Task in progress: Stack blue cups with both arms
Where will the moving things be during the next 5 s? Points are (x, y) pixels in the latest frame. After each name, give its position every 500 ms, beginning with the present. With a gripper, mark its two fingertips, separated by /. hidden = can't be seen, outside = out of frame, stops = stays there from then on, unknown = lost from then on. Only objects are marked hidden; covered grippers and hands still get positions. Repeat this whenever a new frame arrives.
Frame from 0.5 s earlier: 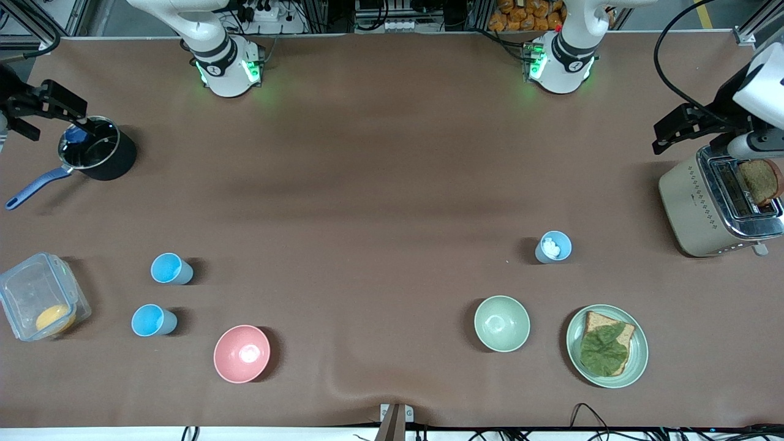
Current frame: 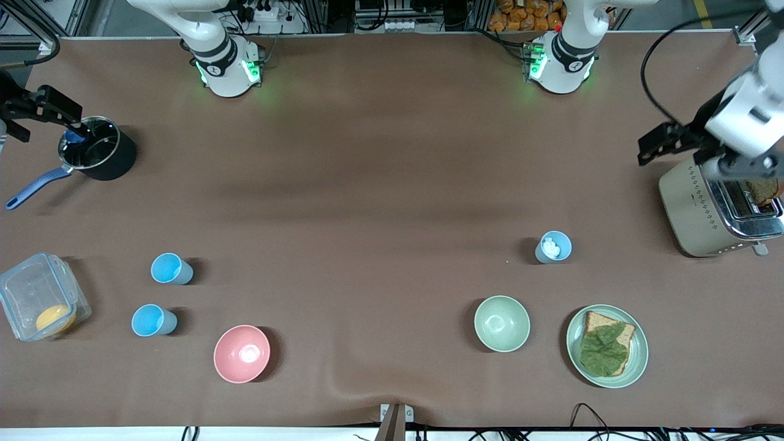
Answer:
pale blue cup with white contents: (554, 247) (554, 247) (554, 247) (554, 247) (549, 248) (490, 236) (446, 223) (419, 212) (394, 202) stops
bright blue cup: (172, 269) (172, 269) (172, 269) (172, 269) (172, 269) (172, 269) (177, 264) (184, 255) (197, 246) (277, 222) (358, 199)
robot's left gripper: (642, 162)/(693, 161) (598, 221)/(639, 219) (568, 238)/(603, 236) (558, 248)/(584, 248) (565, 251)/(567, 251) (505, 241)/(507, 241) (420, 208)/(422, 208) (401, 202)/(404, 202) (408, 215)/(433, 208) (554, 210)/(596, 198) (623, 200)/(671, 192)
robot's right gripper: (33, 139)/(86, 134) (45, 162)/(96, 157) (67, 221)/(112, 218) (108, 254)/(146, 252) (126, 262)/(160, 262) (136, 266)/(169, 267) (157, 269)/(167, 269) (156, 266)/(158, 266) (184, 247)/(186, 248) (302, 210)/(304, 210) (370, 179)/(371, 180)

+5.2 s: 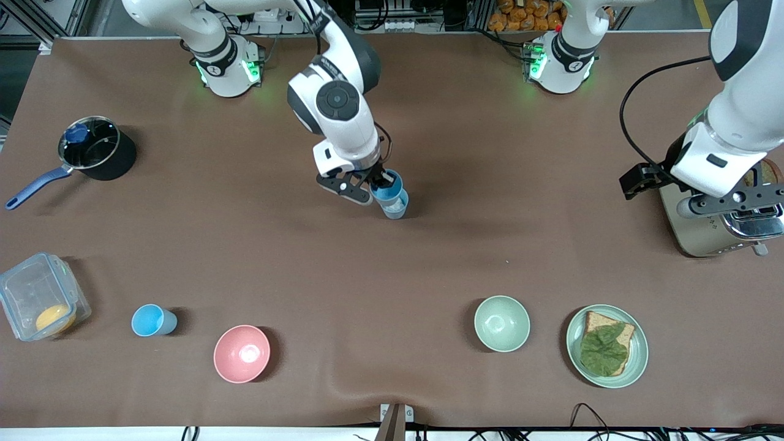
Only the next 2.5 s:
robot's left gripper: (628, 196)/(678, 188) (637, 191)/(688, 185) (638, 189)/(690, 183) (639, 188)/(690, 182) stops
robot's right gripper: (374, 185)/(376, 186) (380, 192)/(382, 192) (382, 187)/(388, 190) (339, 186)/(367, 201) (203, 214)/(239, 222) (101, 201)/(144, 201)

